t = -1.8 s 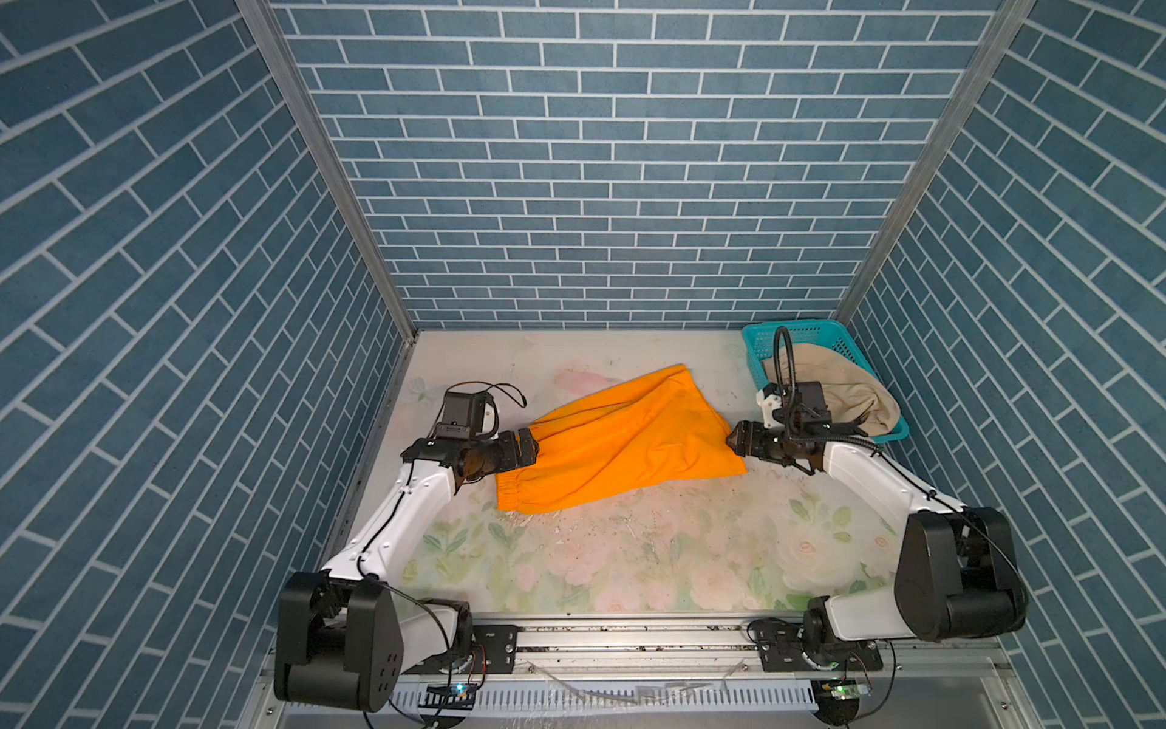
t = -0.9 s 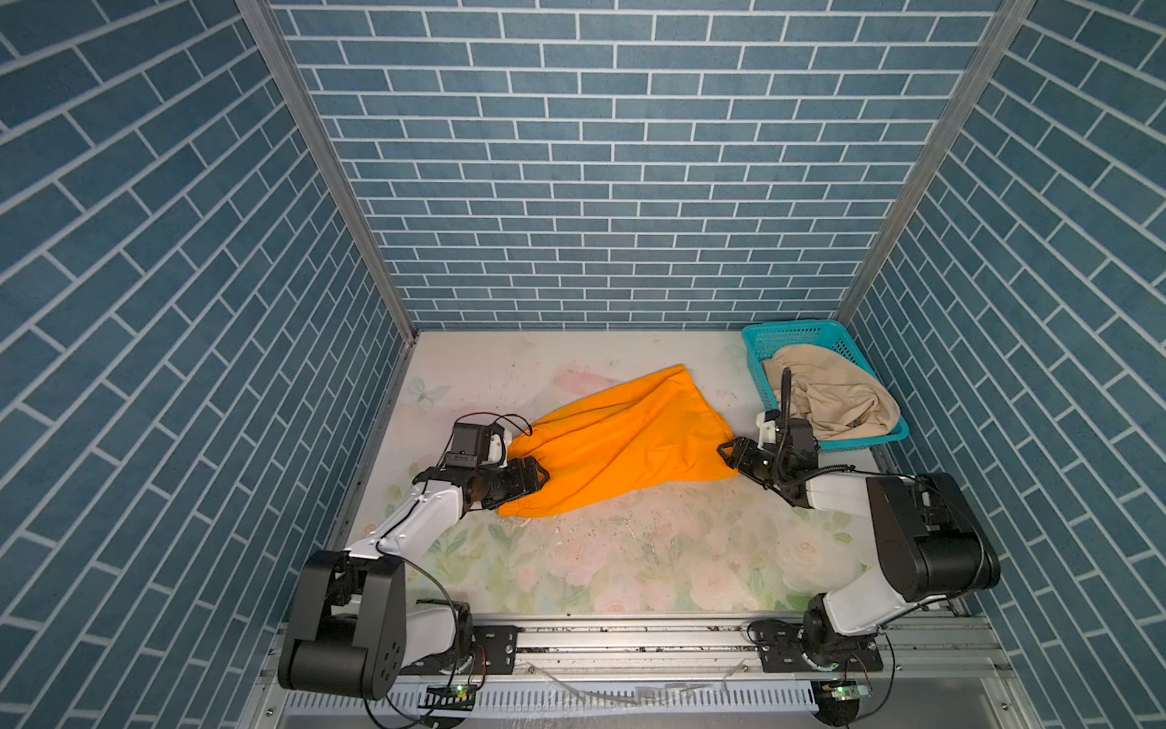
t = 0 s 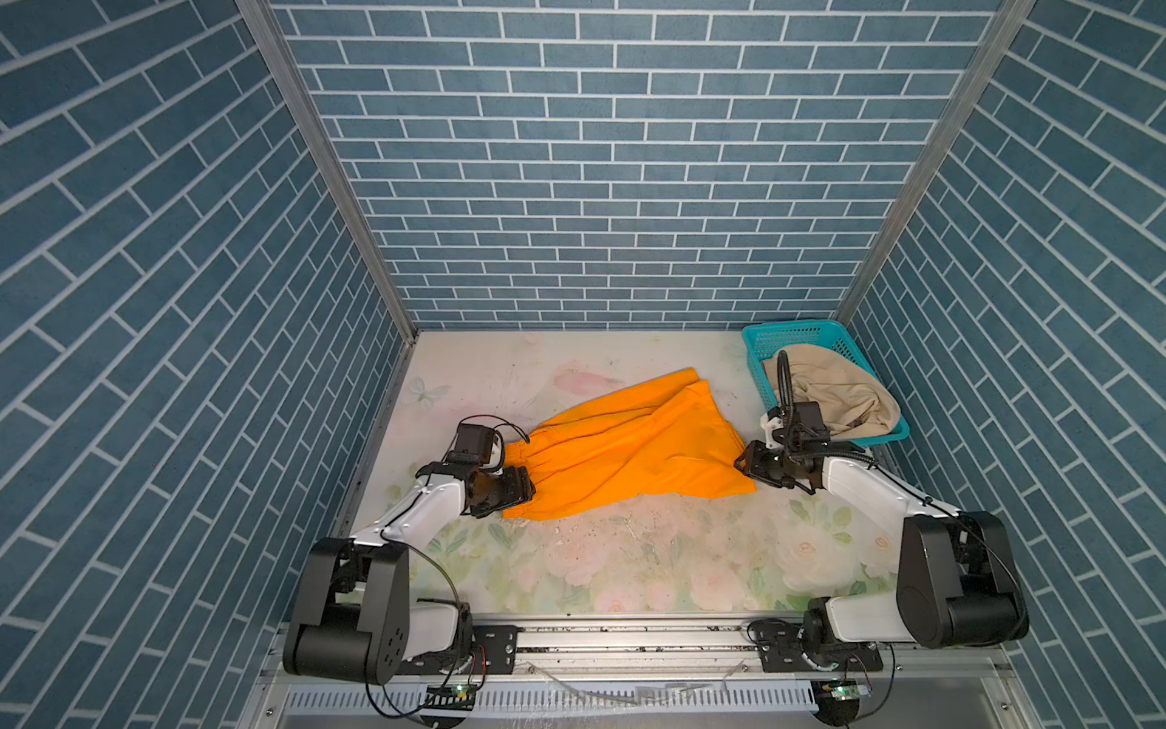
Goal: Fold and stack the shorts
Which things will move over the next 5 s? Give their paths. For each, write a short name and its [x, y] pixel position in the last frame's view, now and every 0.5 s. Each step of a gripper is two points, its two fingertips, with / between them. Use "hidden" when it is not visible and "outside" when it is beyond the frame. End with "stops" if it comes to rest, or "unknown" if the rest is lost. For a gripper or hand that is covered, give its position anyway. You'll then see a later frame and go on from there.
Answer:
robot's left gripper: [504, 501]/[534, 490] [509, 454]/[548, 442] [521, 447]/[557, 437] [513, 446]/[551, 436] [439, 437]/[482, 414] [428, 479]/[470, 451] [415, 492]/[456, 460] [416, 490]/[455, 457] [425, 488]/[461, 455] [473, 499]/[497, 464] [502, 485]/[526, 455]
robot's right gripper: [735, 464]/[749, 470] [728, 420]/[748, 425] [674, 390]/[688, 394] [678, 393]/[695, 396] [617, 431]/[639, 414] [534, 517]/[551, 480] [512, 520]/[527, 479] [515, 509]/[525, 473] [528, 491]/[528, 491] stops

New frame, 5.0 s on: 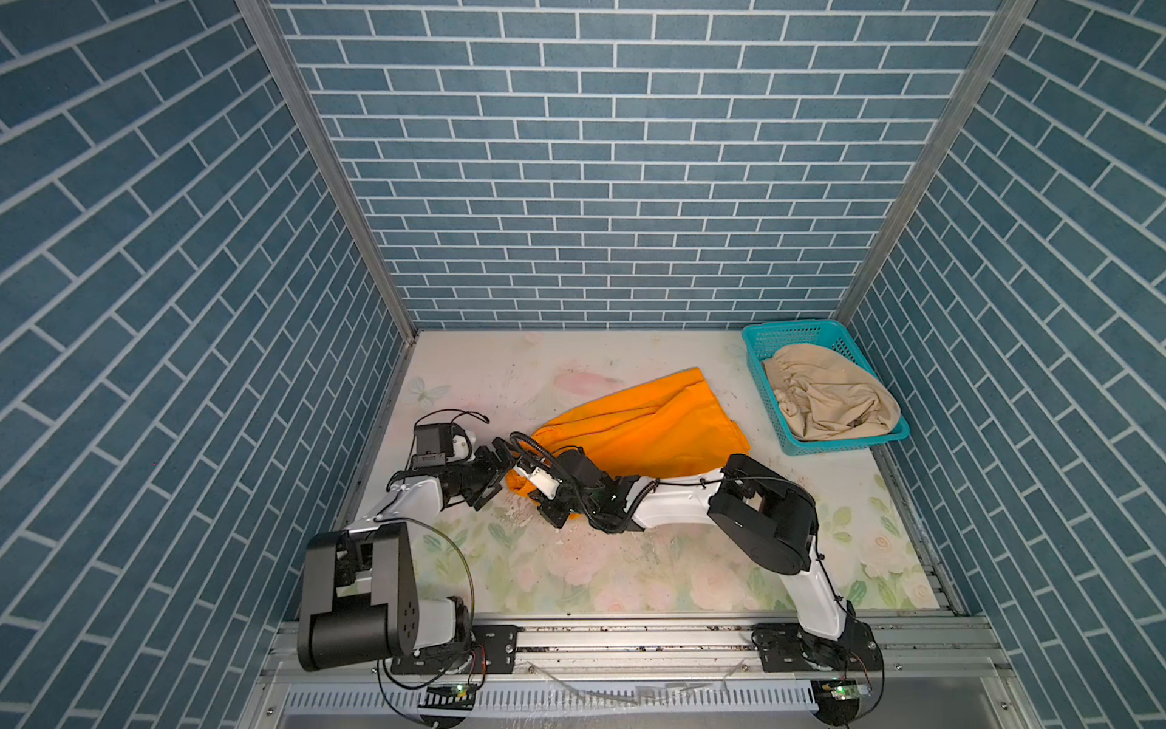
orange shorts: [638, 443] [637, 444] [634, 446] [625, 454] [606, 467] [587, 480] [583, 483] [582, 483] [577, 482] [569, 480] [567, 482]
robot's left gripper: [502, 485]/[526, 455] [508, 480]/[532, 451] [521, 479]/[532, 466] [511, 459]/[514, 456] [496, 440]/[500, 438] [486, 440]/[491, 439] [484, 443]/[489, 442] [483, 442]/[488, 441] [482, 446]/[487, 445] [482, 448]/[487, 447] [477, 433]/[482, 432]
robot's right gripper: [528, 497]/[530, 494] [531, 496]/[533, 494] [523, 491]/[525, 489] [570, 453]/[580, 444] [581, 518]/[581, 518] [556, 497]/[556, 496] [551, 473]/[551, 472] [552, 492]/[552, 492] [543, 444]/[543, 444] [535, 453]/[539, 451] [534, 478]/[538, 475]

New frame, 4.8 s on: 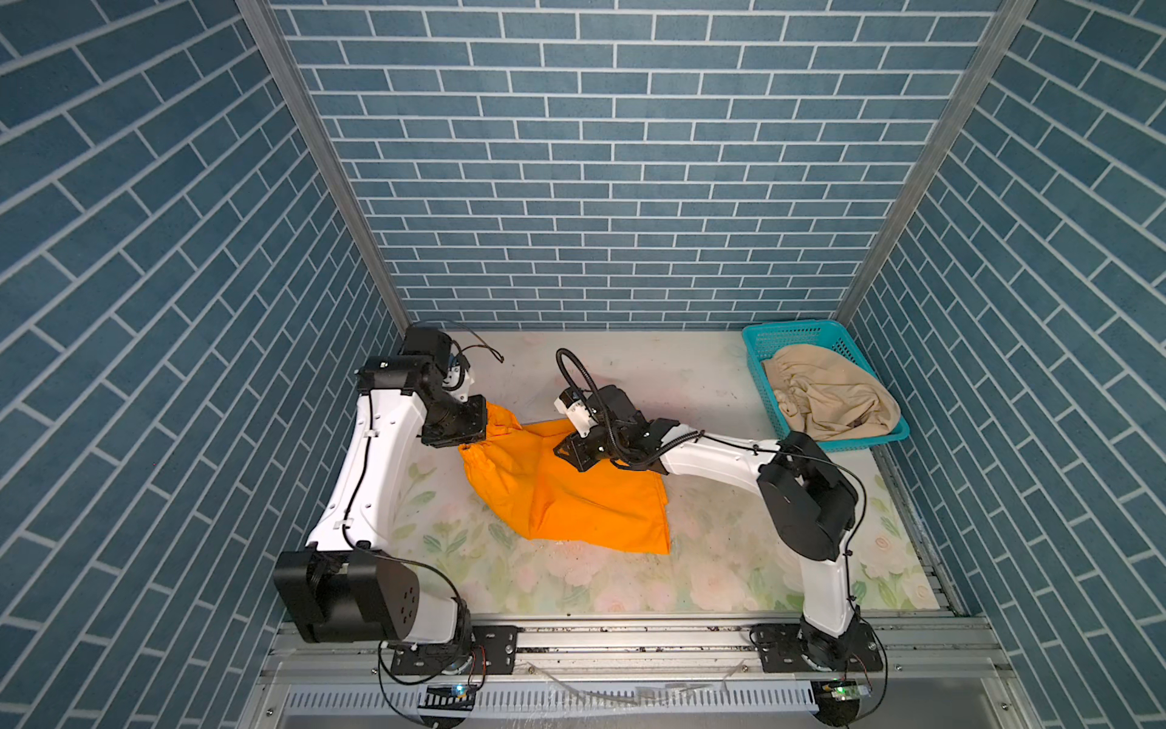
orange shorts: [570, 483] [561, 481] [562, 483] [573, 489] [579, 490] [583, 490] [583, 490] [583, 490] [583, 490] [582, 489] [544, 459]
robot's left gripper: [479, 437]/[484, 436] [475, 429]/[480, 428] [487, 432]/[492, 432] [542, 436]/[548, 437] [584, 455]/[591, 456] [606, 453]/[652, 466] [519, 443]/[569, 438] [516, 481]/[564, 475] [583, 490]/[632, 498] [597, 521]/[644, 533] [553, 497]/[597, 505]
robot's right gripper: [553, 453]/[559, 449] [525, 527]/[525, 526] [537, 520]/[544, 514] [619, 541]/[624, 538] [611, 546]/[617, 542] [647, 537]/[662, 531] [619, 493]/[644, 482] [632, 527]/[652, 518] [697, 486]/[724, 483] [726, 506]/[755, 507] [713, 505]/[742, 507]

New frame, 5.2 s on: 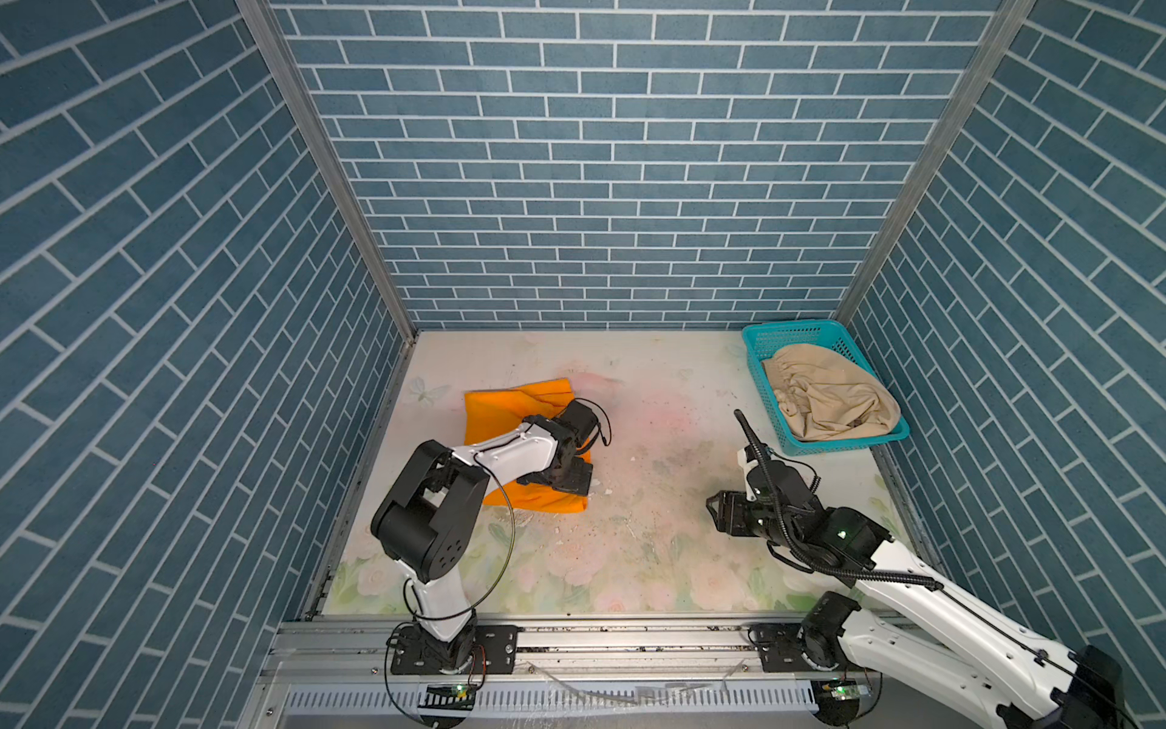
orange shorts: [528, 447] [486, 415] [457, 401] [450, 397] stops
robot's left gripper: [533, 477]/[576, 485] [494, 442]/[535, 451] [460, 424]/[501, 433] [449, 418]/[490, 425] [454, 378]/[507, 377] [445, 464]/[500, 462] [453, 470]/[505, 469] stops
robot's right gripper: [708, 503]/[736, 504] [688, 469]/[717, 470] [679, 454]/[708, 456] [687, 441]/[716, 444] [702, 432]/[733, 428] [696, 420]/[727, 412] [772, 392]/[817, 395] [792, 377]/[833, 384] [790, 405]/[827, 407] [809, 411]/[810, 411] [845, 340]/[845, 340]

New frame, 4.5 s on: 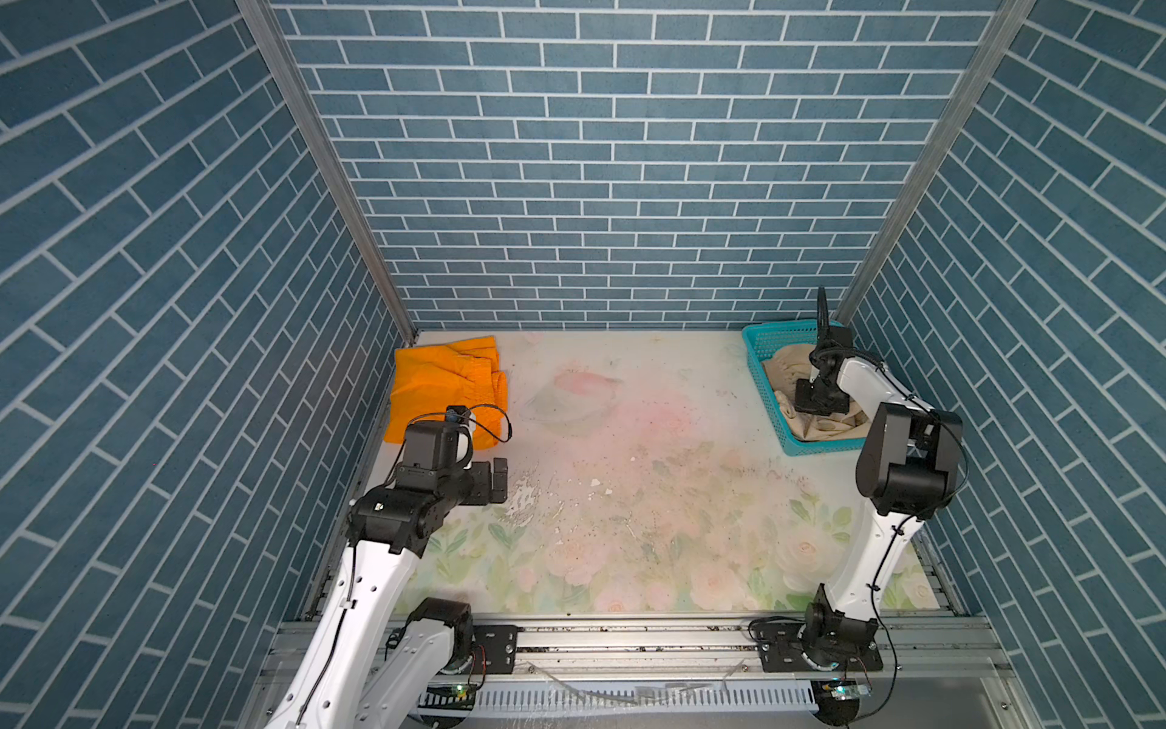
beige drawstring shorts: [829, 394] [833, 383] [804, 334] [751, 372] [694, 433] [659, 470] [659, 470] [657, 470] [644, 469] [636, 471] [619, 457]
robot's left gripper: [453, 470]/[506, 470] [453, 470]/[506, 470] [453, 470]/[506, 470] [453, 470]/[506, 470] [474, 468]/[523, 469] [558, 464]/[601, 482] [569, 461]/[608, 483] [580, 462]/[581, 463] [544, 440]/[546, 441] [537, 447]/[539, 447] [523, 445]/[525, 445]
robot's right gripper: [811, 410]/[811, 410] [846, 336]/[847, 336] [858, 223]/[859, 223] [701, 309]/[701, 309] [675, 393]/[682, 394] [688, 427]/[706, 420] [660, 477]/[680, 468] [639, 477]/[661, 465] [673, 496]/[698, 485] [631, 501]/[653, 475] [606, 494]/[612, 485]

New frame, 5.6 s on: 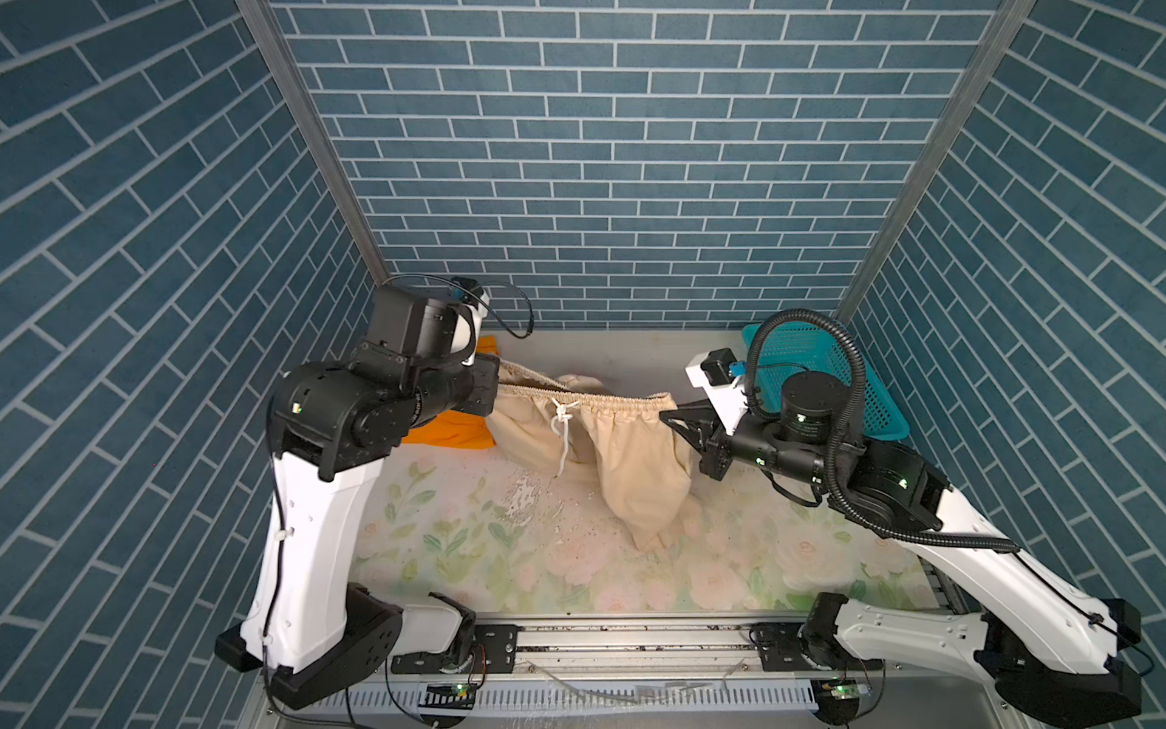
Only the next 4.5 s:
beige drawstring shorts: [598, 441] [589, 456] [602, 470] [621, 489] [619, 472] [619, 474] [619, 474] [619, 474] [622, 472] [629, 472]
robot's left gripper: [482, 370]/[486, 371] [426, 362]/[429, 363] [448, 347]/[451, 348] [513, 346]/[515, 347] [523, 361]/[535, 365] [484, 345]/[532, 353] [473, 373]/[519, 373] [474, 368]/[521, 370] [487, 368]/[532, 372] [520, 384]/[557, 389]
robot's right gripper: [662, 414]/[663, 412] [697, 395]/[698, 393] [732, 371]/[733, 370] [686, 358]/[687, 358] [653, 343]/[659, 340] [654, 388]/[676, 382] [606, 557]/[632, 541] [581, 572]/[606, 556] [617, 555]/[618, 555] [660, 550]/[660, 550]

